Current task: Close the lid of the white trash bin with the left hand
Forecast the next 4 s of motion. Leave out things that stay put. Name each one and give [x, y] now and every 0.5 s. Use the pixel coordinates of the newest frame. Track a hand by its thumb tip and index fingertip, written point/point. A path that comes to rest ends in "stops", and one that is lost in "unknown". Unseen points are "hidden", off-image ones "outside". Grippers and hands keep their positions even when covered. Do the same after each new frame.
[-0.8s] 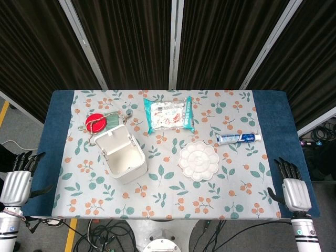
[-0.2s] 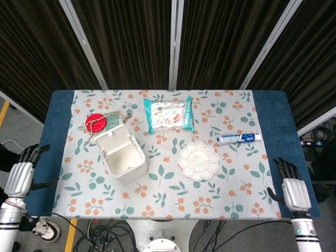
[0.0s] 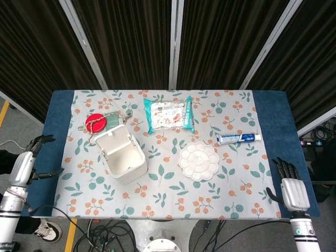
left robot hand: [64, 169]/[55, 139] [74, 148]/[82, 127] [95, 159]/[103, 133] [104, 176]/[113, 148] [111, 189]/[119, 156] [113, 194]/[121, 159] [112, 194]/[120, 160] [107, 190]/[112, 156] [89, 179]/[85, 144]

